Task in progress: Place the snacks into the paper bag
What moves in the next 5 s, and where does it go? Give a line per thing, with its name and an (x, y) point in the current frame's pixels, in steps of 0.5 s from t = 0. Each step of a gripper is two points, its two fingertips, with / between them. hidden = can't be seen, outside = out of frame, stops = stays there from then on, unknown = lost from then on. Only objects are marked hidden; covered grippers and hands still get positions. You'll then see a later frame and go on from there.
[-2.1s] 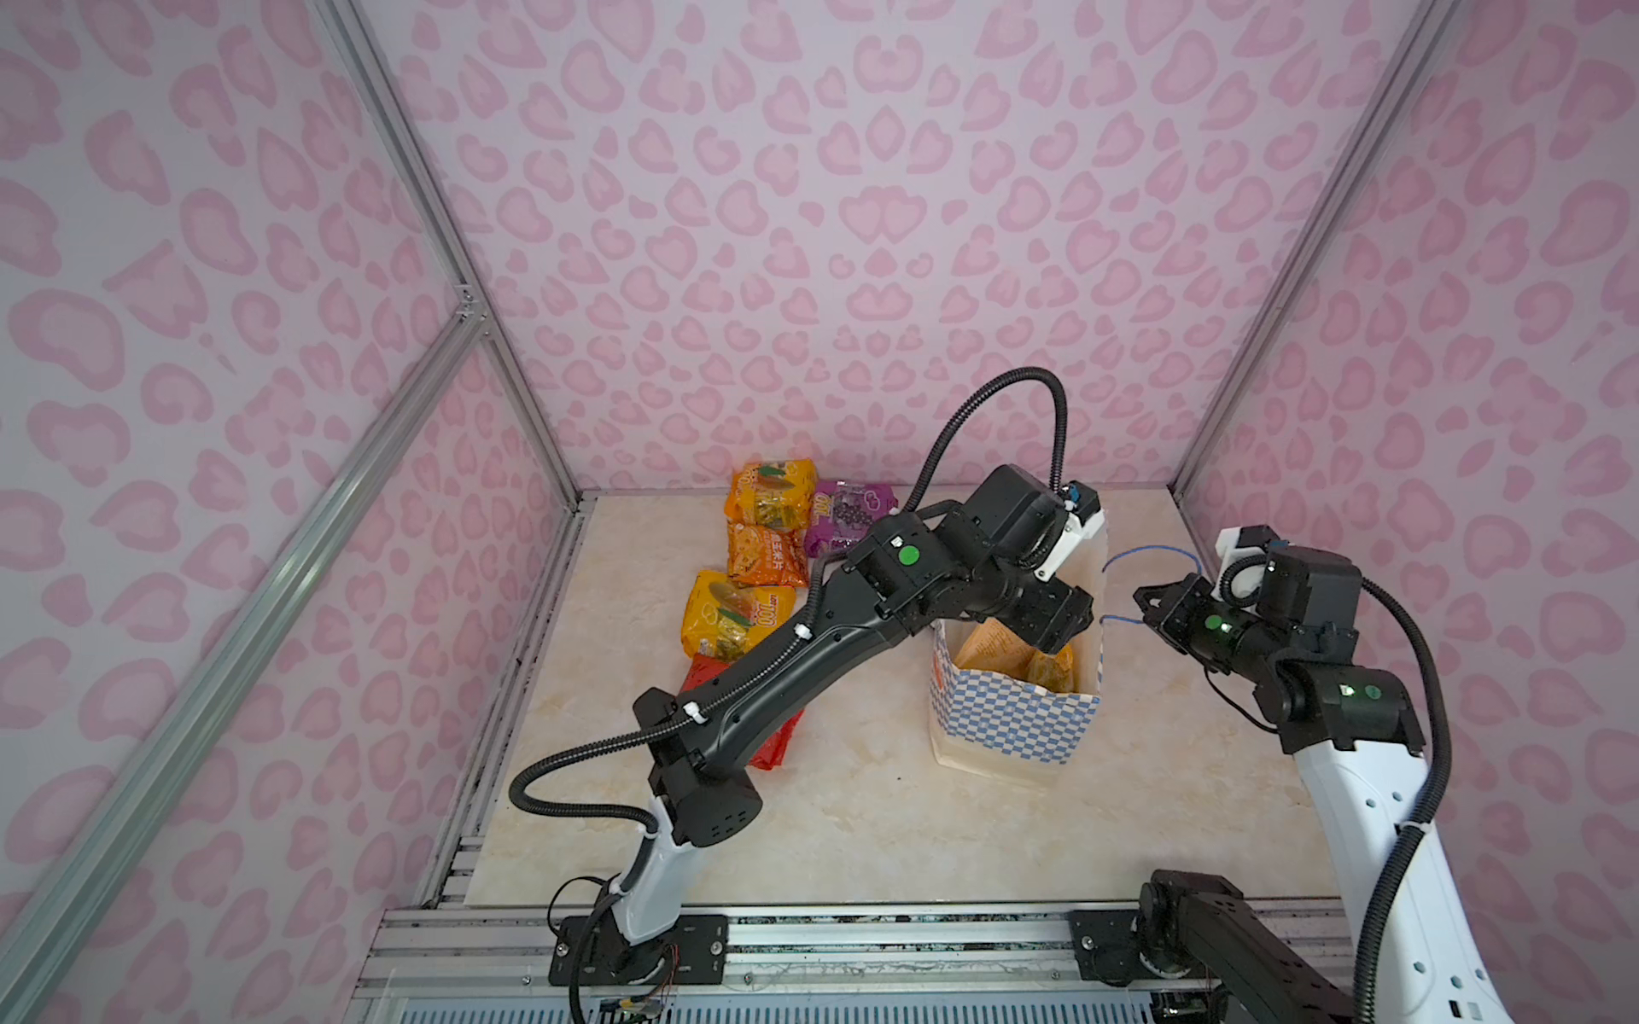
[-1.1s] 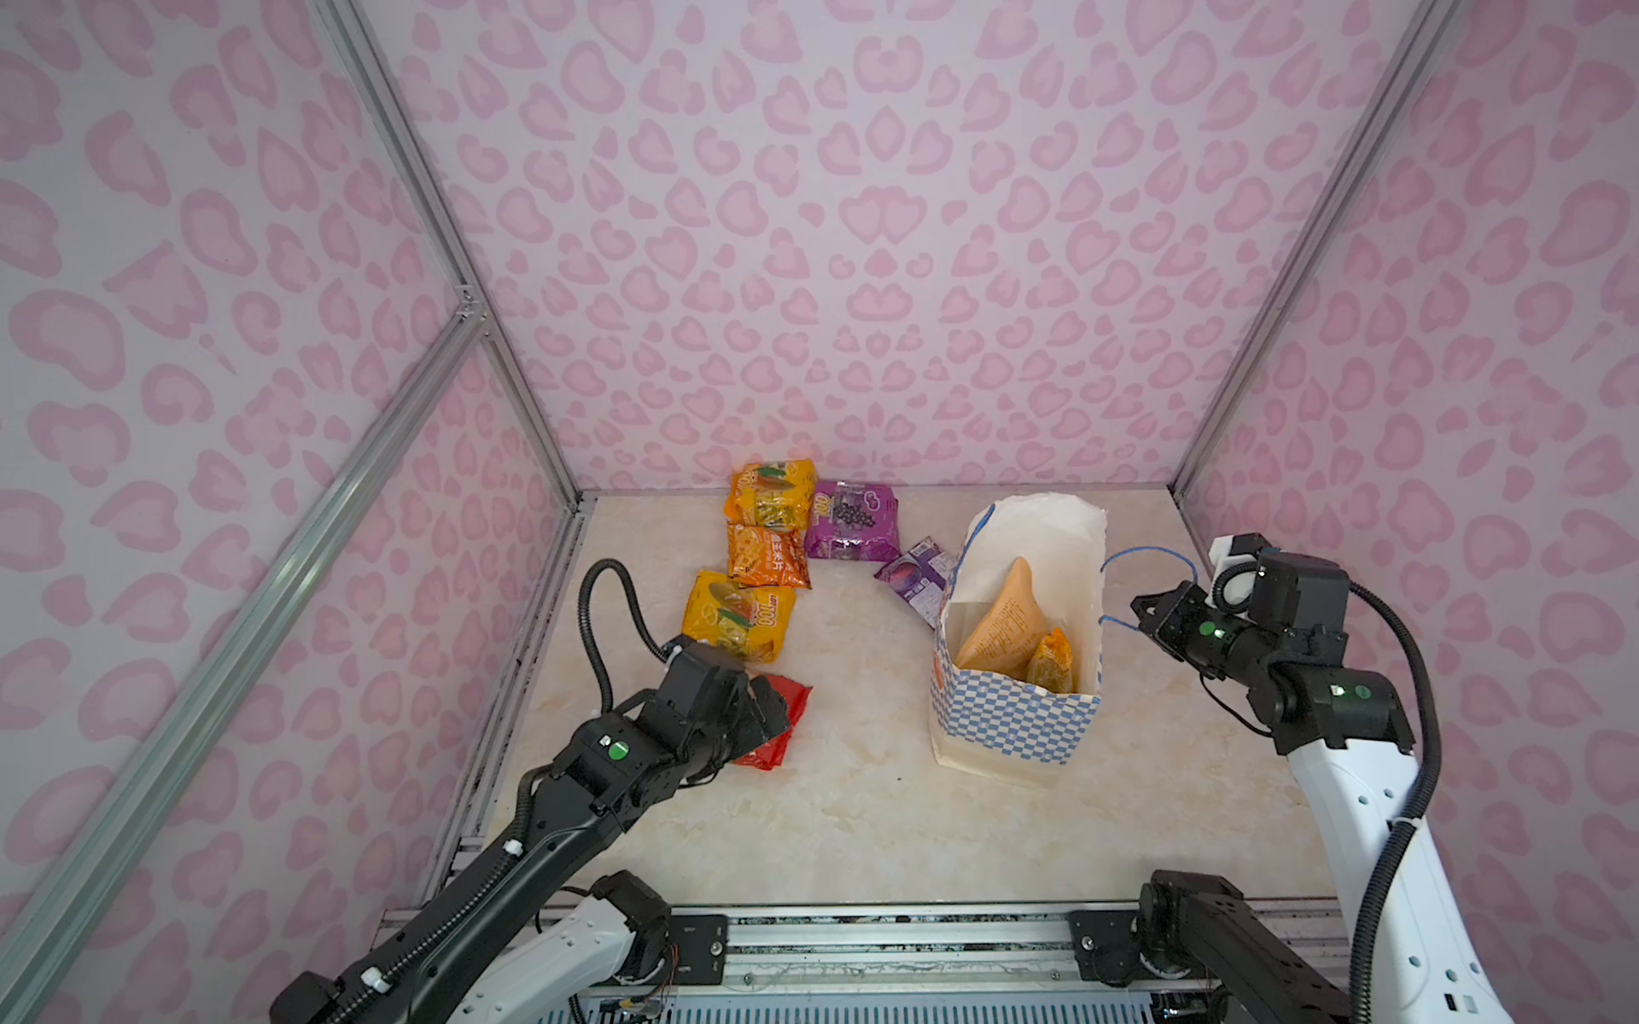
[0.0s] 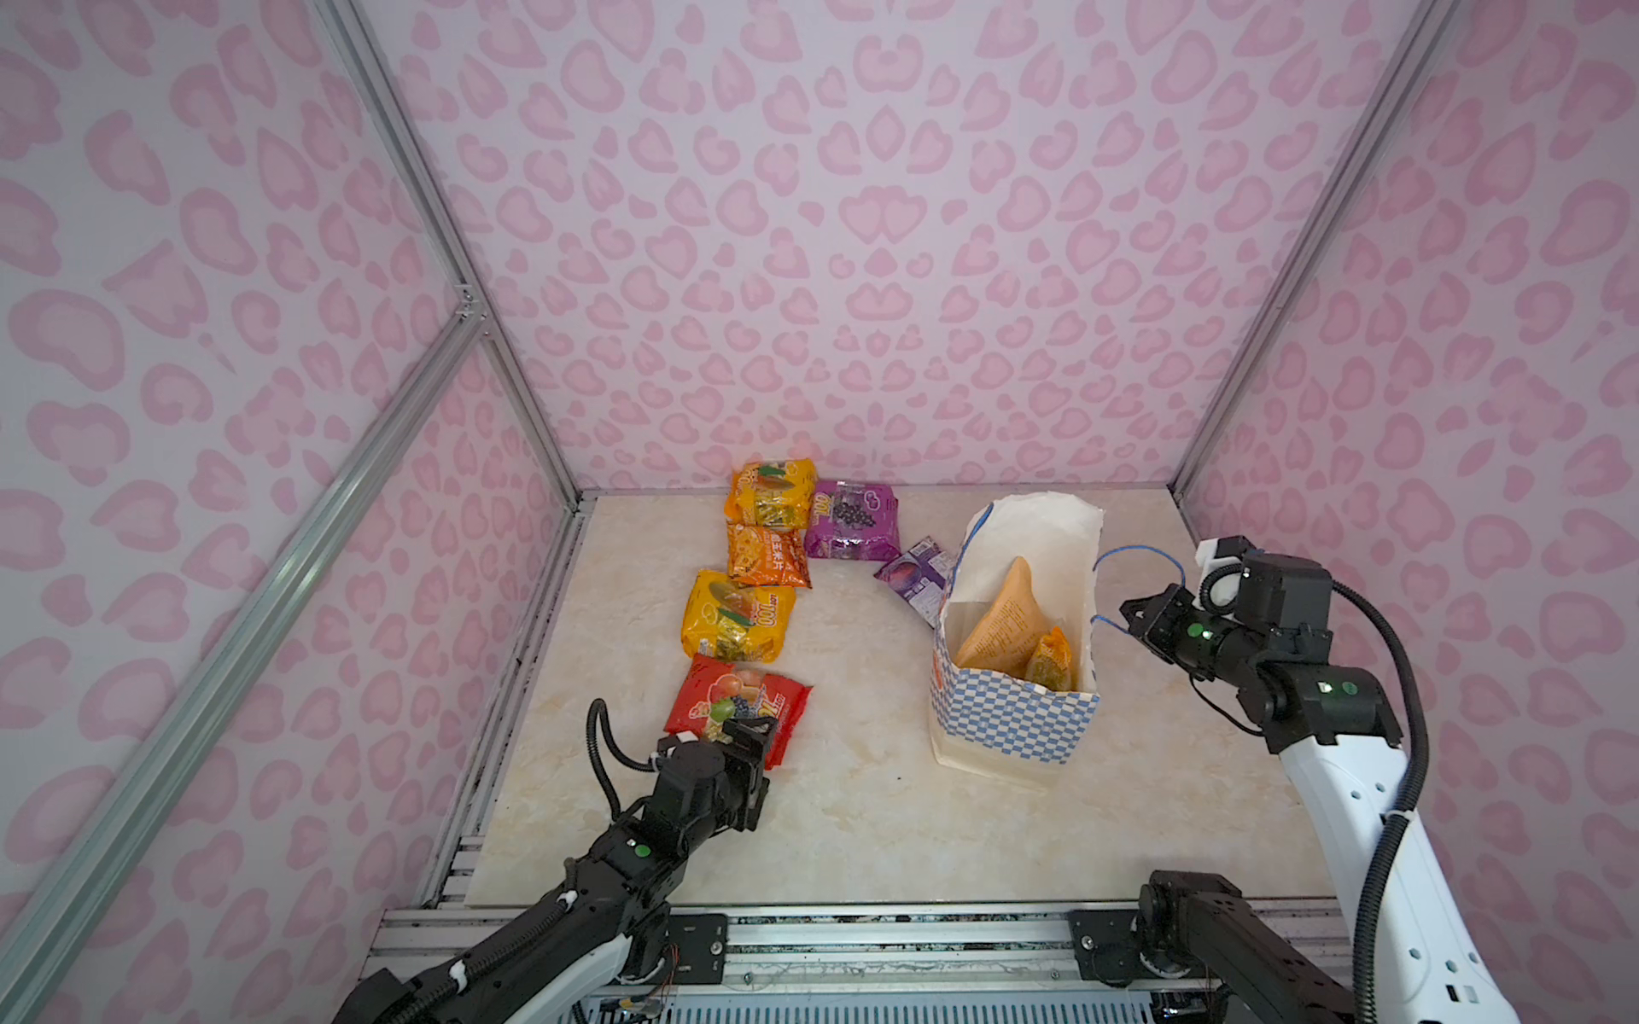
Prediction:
red snack packet: (738, 709) (735, 701) (734, 686) (726, 688) (713, 677) (768, 593) (877, 546) (1066, 554) (1091, 584) (1075, 619) (1063, 647)
robot's left gripper: (763, 783)/(773, 725) (753, 757)/(755, 702) (755, 731)/(756, 700) (738, 723)/(741, 712) (713, 696)/(716, 692) (751, 605)/(755, 603) (864, 558)/(869, 559) (1070, 582)/(1075, 586) (1053, 609)/(1059, 614) (1052, 646)/(1056, 650) (1054, 673)/(1059, 676)
robot's right gripper: (1123, 606)/(1124, 607) (1121, 606)/(1122, 607) (1128, 607)/(1130, 608) (1128, 606)/(1130, 607) (1124, 605)/(1126, 606) (1125, 603)/(1126, 604) (1132, 594)/(1133, 595) (1149, 583)/(1150, 584) (1146, 589)/(1148, 590) stops

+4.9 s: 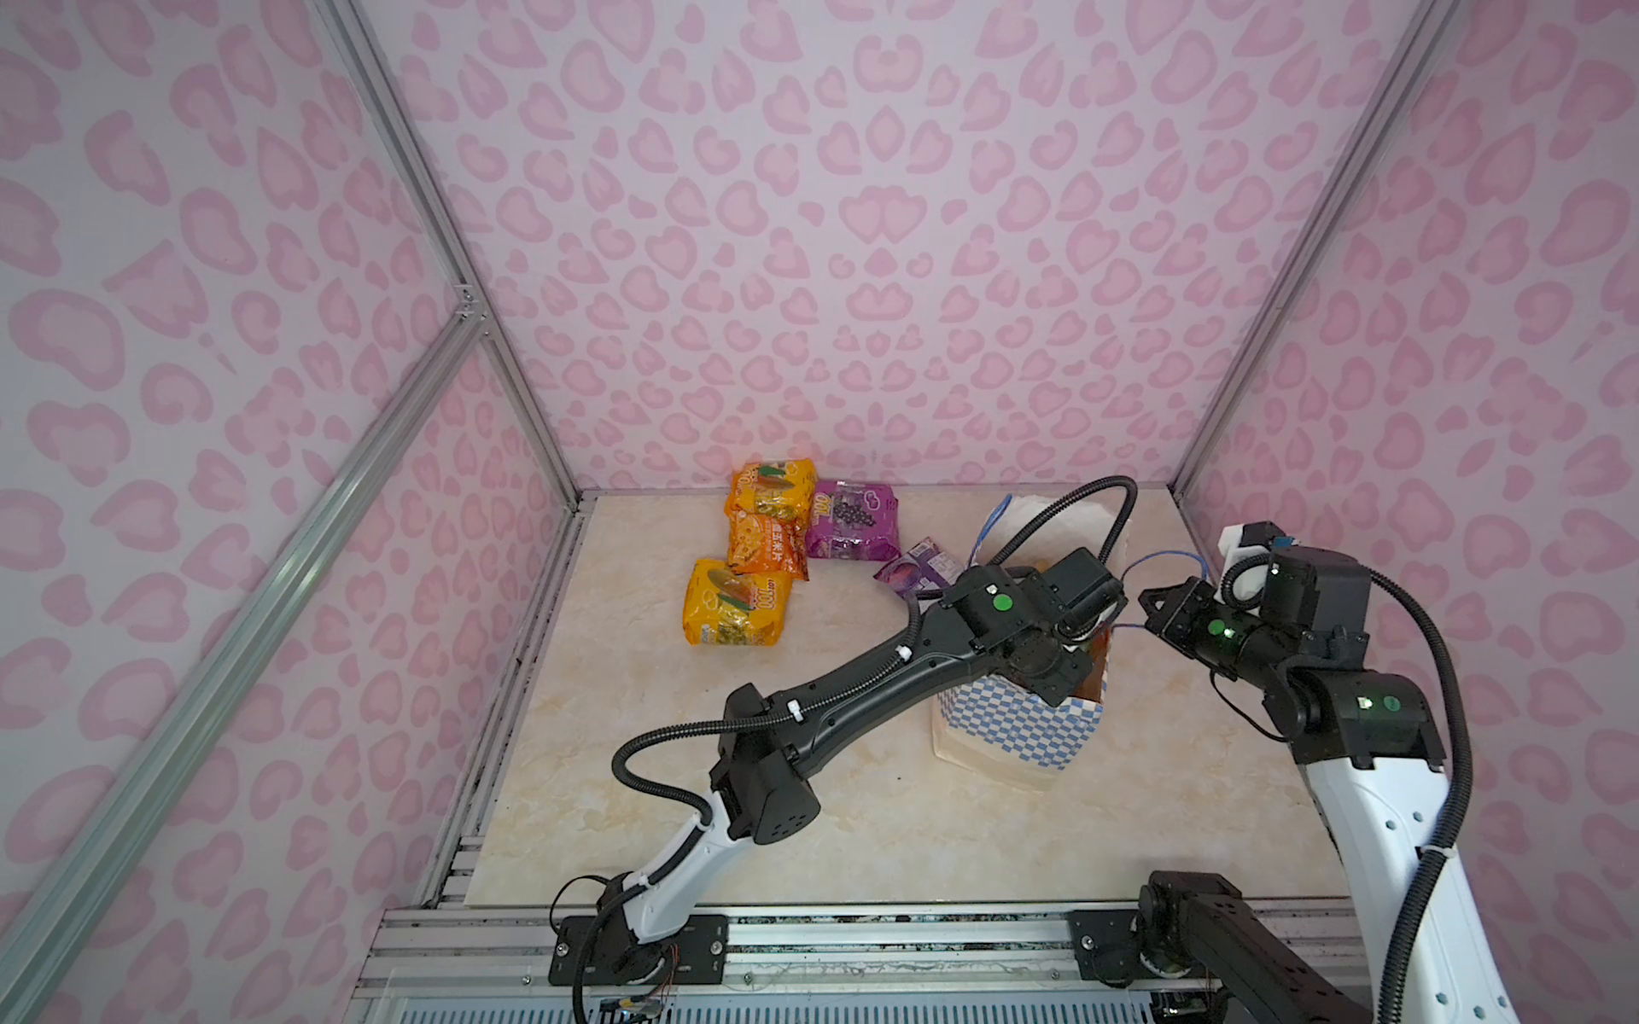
blue checkered paper bag: (1024, 640) (1028, 640) (1025, 640) (1018, 638) (1014, 637) (1014, 637) (1014, 637) (1020, 635) (1020, 635) (1053, 649) (1071, 656)
red snack packet: (1063, 648) (1056, 641) (1040, 632) hidden (1004, 645) (1004, 645) (1004, 645) (1004, 645) (1004, 645) (1028, 647) hidden
robot's left gripper: (1054, 669)/(1059, 673) (1050, 669)/(1052, 670) (1028, 647)/(1032, 650) (1002, 641)/(1035, 665) (1024, 594)/(1071, 623) (903, 524)/(982, 546) (994, 535)/(1035, 545) (986, 477)/(1032, 485) (956, 520)/(999, 515) (1039, 531)/(1074, 523) (1078, 534)/(1113, 524)
robot's right gripper: (1142, 595)/(1143, 596) (1140, 596)/(1142, 597) (1138, 594)/(1140, 595) (1139, 593)/(1140, 594) (1142, 592)/(1144, 593) (1141, 593)/(1142, 594) (1144, 589)/(1145, 590) (1150, 571)/(1152, 572) (1146, 579)/(1147, 580) (1146, 577)/(1147, 578) (1167, 564)/(1169, 565)

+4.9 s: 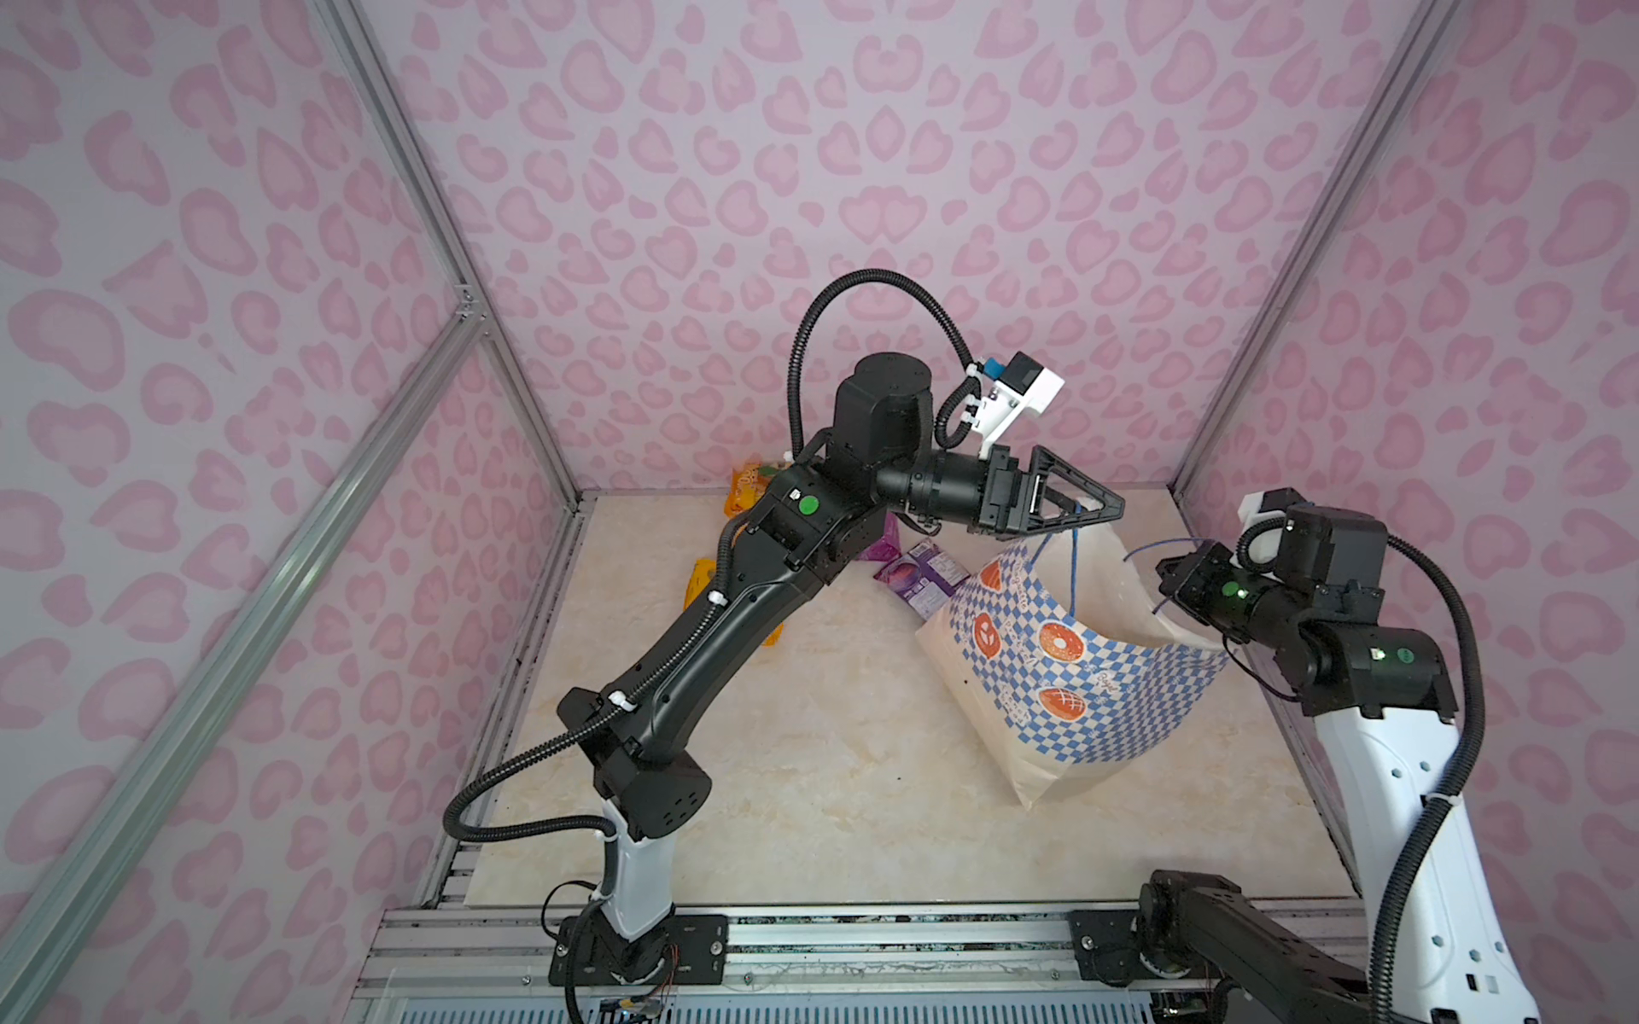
purple and white snack packet: (927, 584) (932, 586) (940, 586) (940, 586) (940, 586) (940, 586) (945, 584) (953, 586) (953, 599) (925, 564) (896, 530)
robot's left gripper: (1087, 516)/(1118, 507) (1049, 561)/(1092, 549) (985, 551)/(1047, 557) (842, 601)/(898, 586) (885, 592)/(931, 568) (890, 595)/(931, 568) (901, 579)/(932, 558) (911, 580)/(928, 571) (922, 582)/(926, 580) (891, 531)/(895, 528) (891, 491)/(897, 491)
robot's right gripper: (1161, 564)/(1162, 565) (1209, 574)/(1210, 575) (1225, 584)/(1227, 586) (1210, 592)/(1212, 594) (1191, 603)/(1193, 604) (1173, 605)/(1175, 607) (1172, 606)/(1173, 607) (1166, 608)/(1167, 610) (1169, 609)/(1170, 610) (1184, 596)/(1185, 597) (1192, 592)/(1194, 593)

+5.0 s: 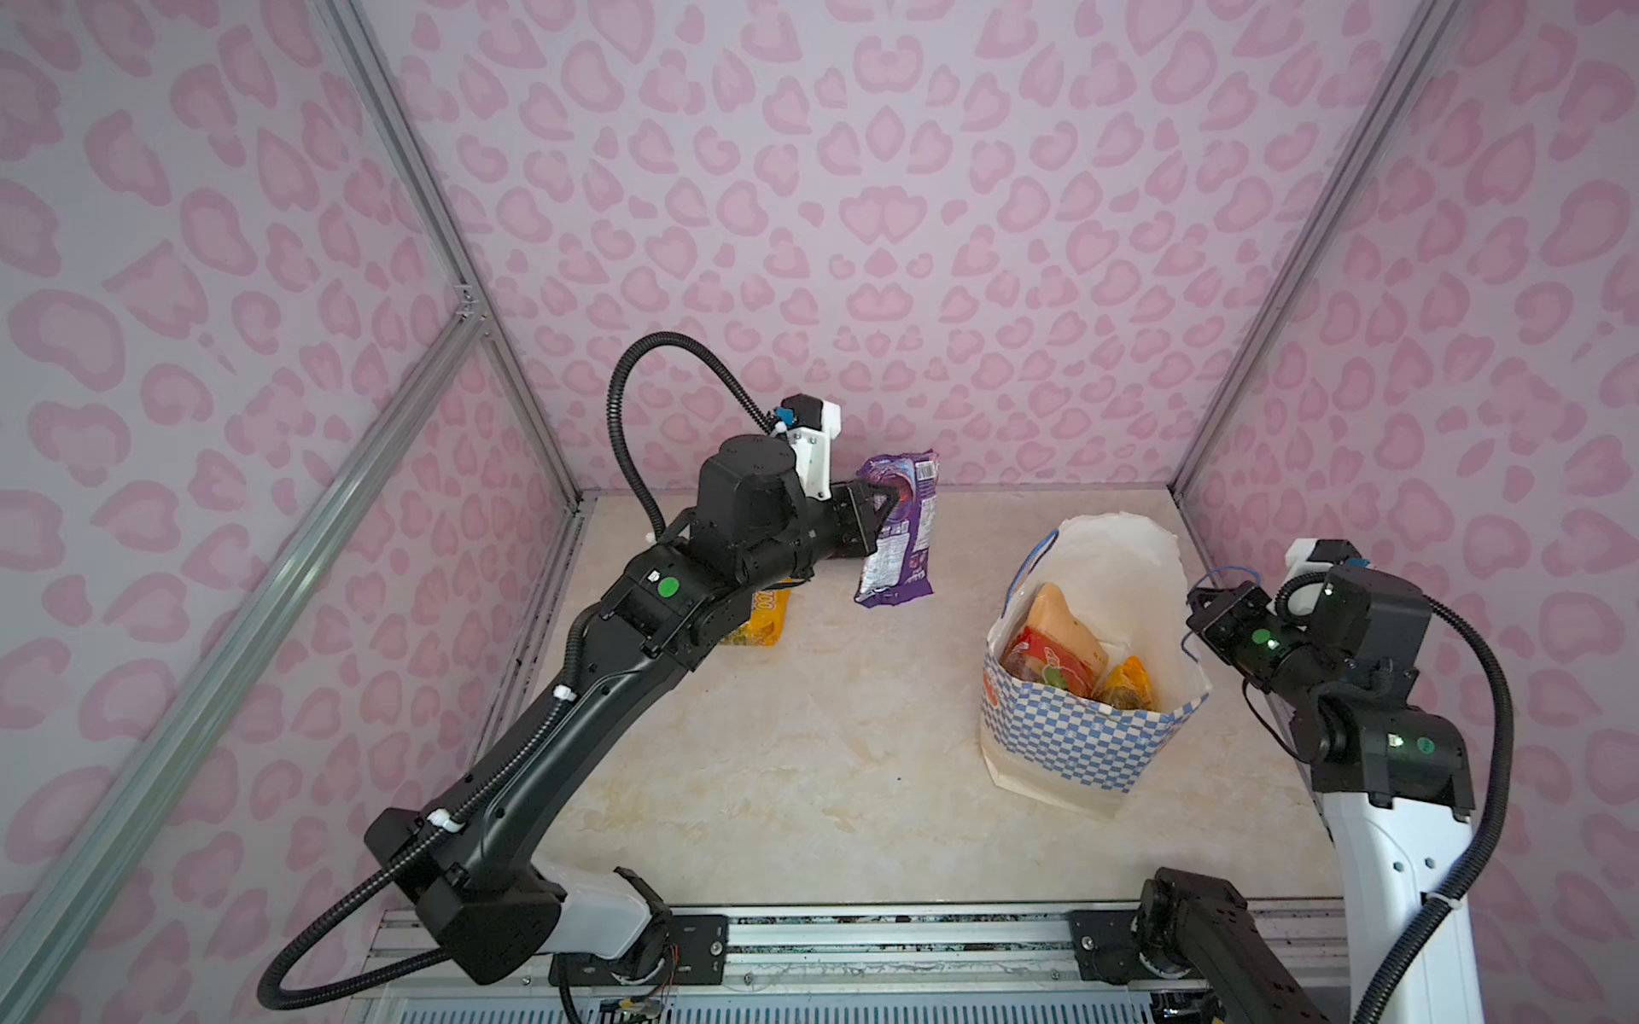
purple and white snack packet: (896, 530) (1013, 544) (1129, 558) (1135, 602) (1140, 645) (1088, 653) stops
robot's left gripper: (891, 491)/(897, 491) (991, 491)/(998, 493) (1150, 526)/(1159, 528) (1150, 589)/(1157, 591) (1134, 619)/(1188, 626) (1126, 569)/(1193, 582) (1032, 520)/(1112, 550) (1040, 562)/(1086, 584) (1050, 524)/(1052, 524) (1032, 474)/(1034, 474) (995, 453)/(997, 453)
robot's right gripper: (1192, 592)/(1194, 593) (1196, 593)/(1197, 595) (1199, 599)/(1200, 600) (1196, 603)/(1197, 605) (1194, 606)/(1195, 607) (1194, 603)/(1196, 604) (1193, 605)/(1194, 606) (1190, 606)/(1192, 607) (1183, 602)/(1184, 603) (1161, 582)/(1162, 584) (1140, 555)/(1141, 557)

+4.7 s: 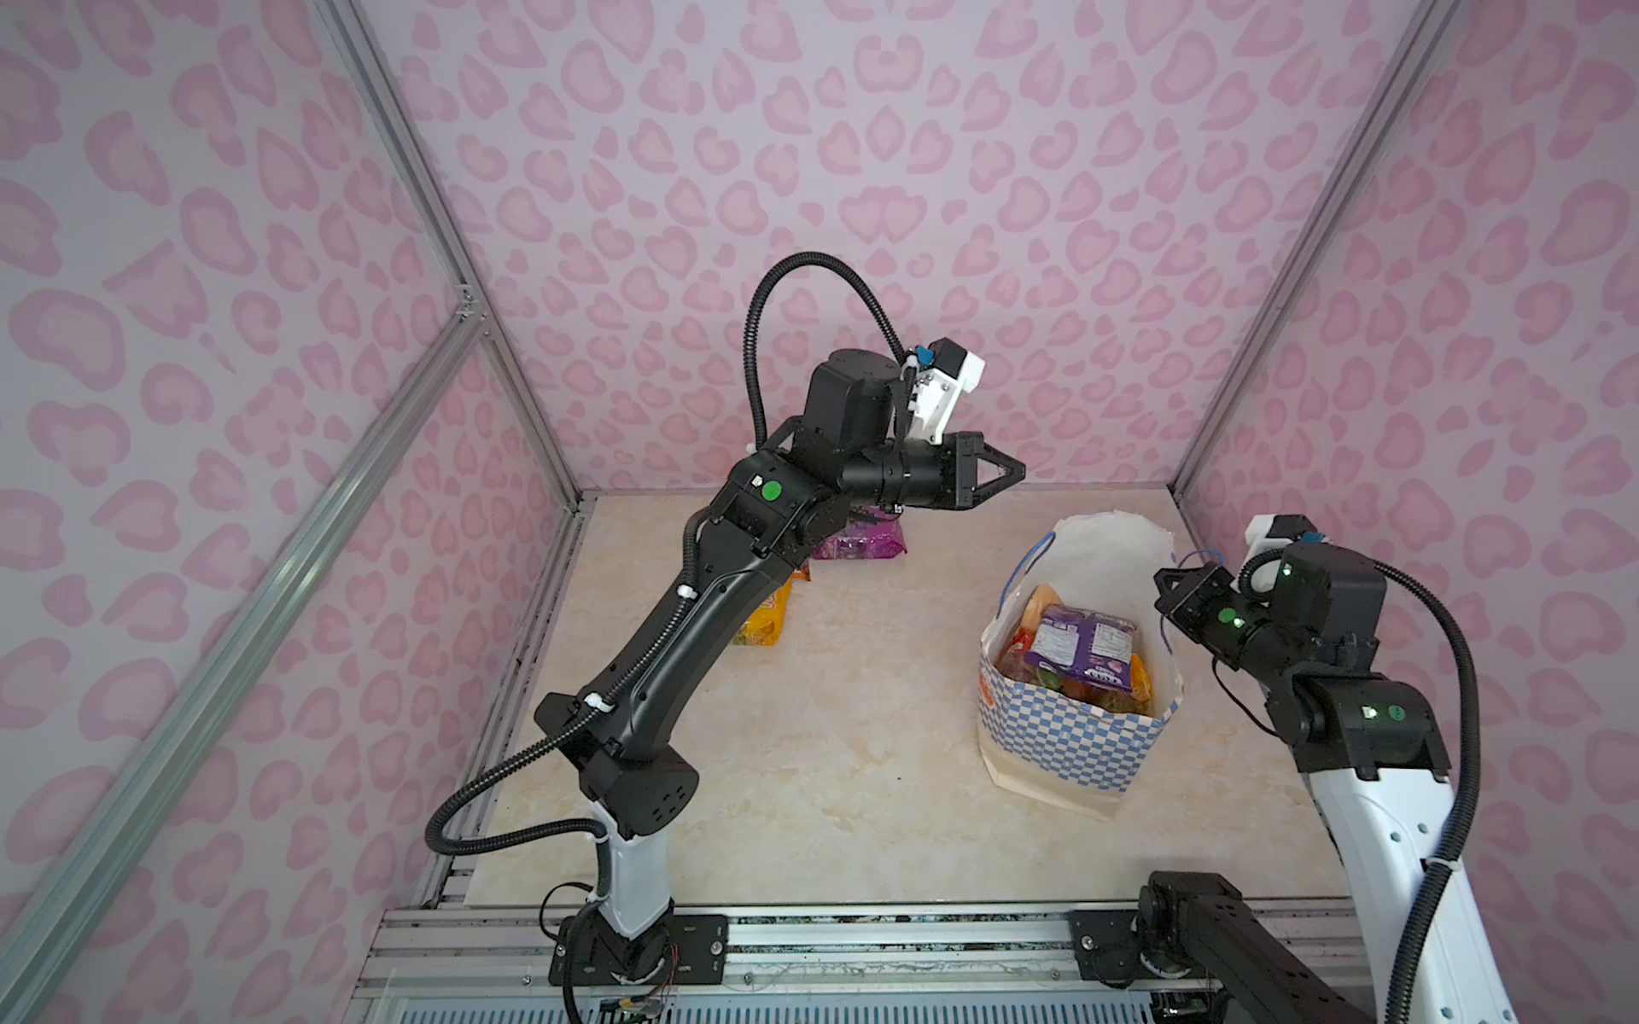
blue checkered paper bag: (1081, 658) (1074, 658) (1068, 658) (1070, 658) (1038, 629) (981, 620) stops
red snack packet: (1045, 668) (1040, 669) (1034, 670) (1035, 673) (1004, 646) (940, 653) stops
purple and white snack packet: (1081, 648) (1075, 647) (1070, 646) (1073, 645) (1026, 614) (953, 612) stops
robot's left gripper: (1021, 470)/(1023, 470) (983, 454)/(1004, 454) (1012, 548)/(1048, 553) (1068, 571)/(1073, 571) (1033, 496)/(1034, 495) (962, 529)/(964, 529) (868, 518)/(928, 507) (677, 607)/(732, 567) (700, 651)/(738, 601) (708, 640)/(739, 591) (719, 627)/(738, 590)
robot's right gripper: (1157, 573)/(1159, 574) (1126, 543)/(1127, 545) (1132, 556)/(1134, 557) (1135, 560)/(1137, 561) (1138, 545)/(1139, 546) (1098, 526)/(1100, 527) (1087, 528)/(1088, 529) (1085, 543)/(1086, 543) (1093, 564)/(1095, 565) stops

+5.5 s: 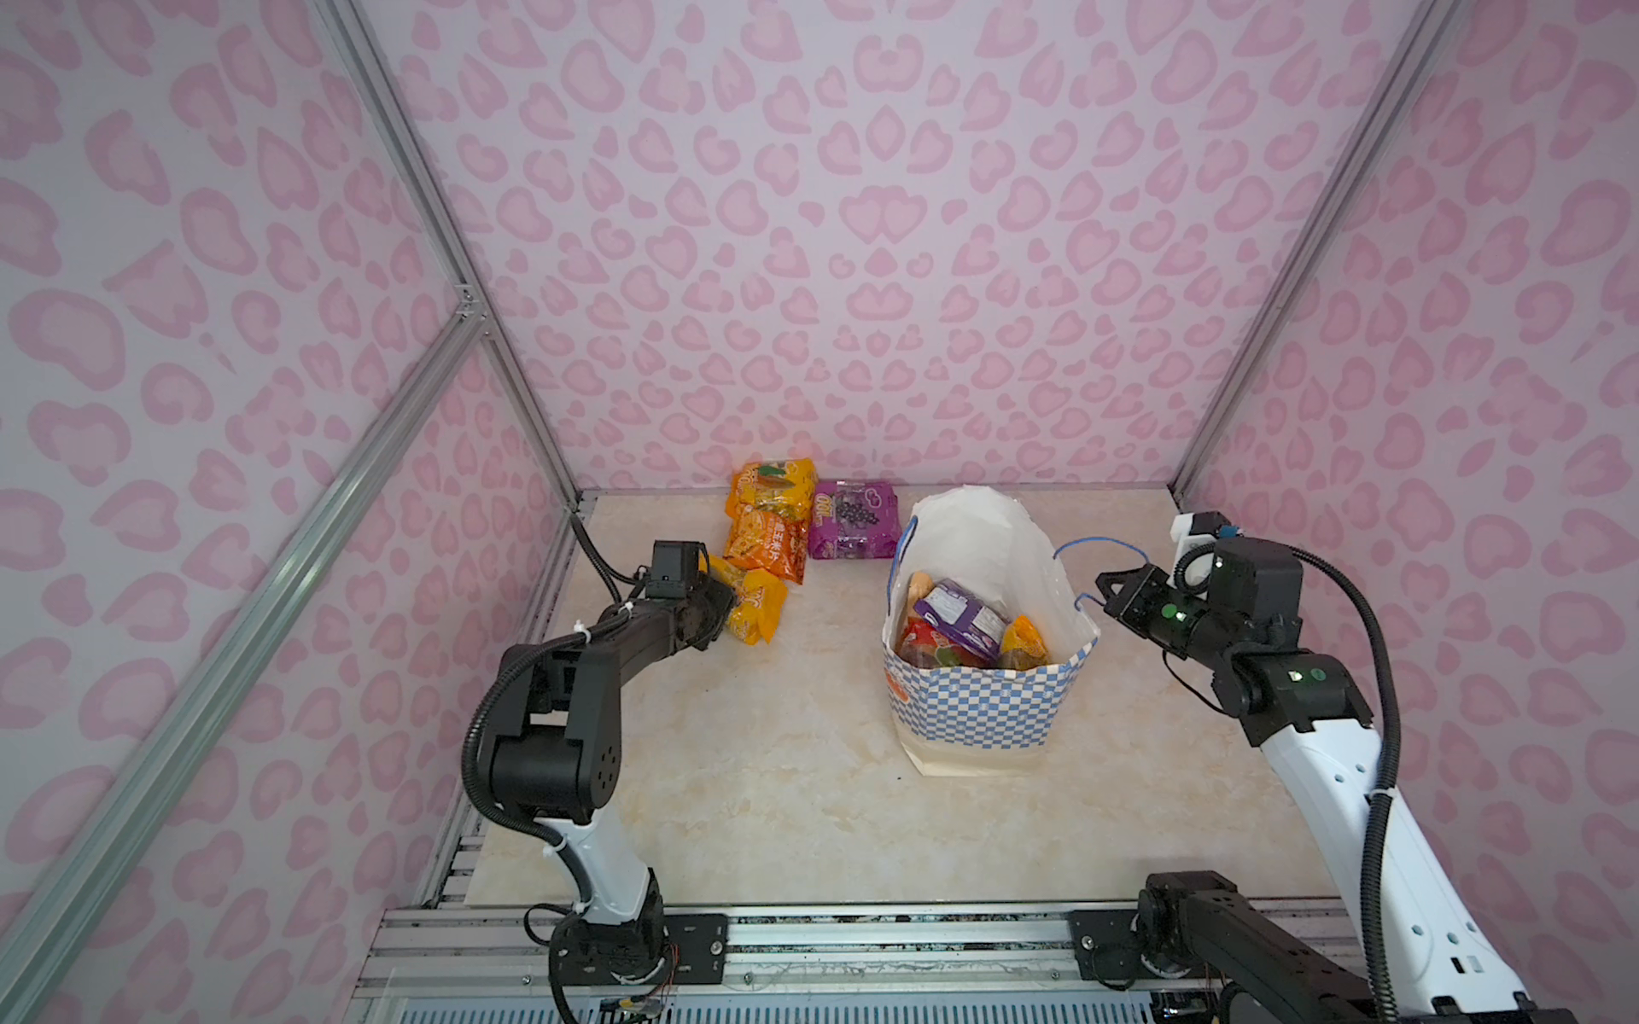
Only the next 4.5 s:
yellow snack packet: (738, 596) (712, 617) (703, 544) (832, 504) (1000, 518) (1018, 551) (1008, 592) (999, 632) stops
robot's left gripper: (720, 614)/(729, 597) (690, 620)/(700, 606) (679, 557)/(691, 547) (800, 511)/(814, 510) (1028, 520)/(1047, 526) (1002, 550)/(1019, 556) (999, 584)/(1014, 589) (981, 620)/(1012, 629) (995, 577)/(1071, 592) (999, 559)/(1077, 580)

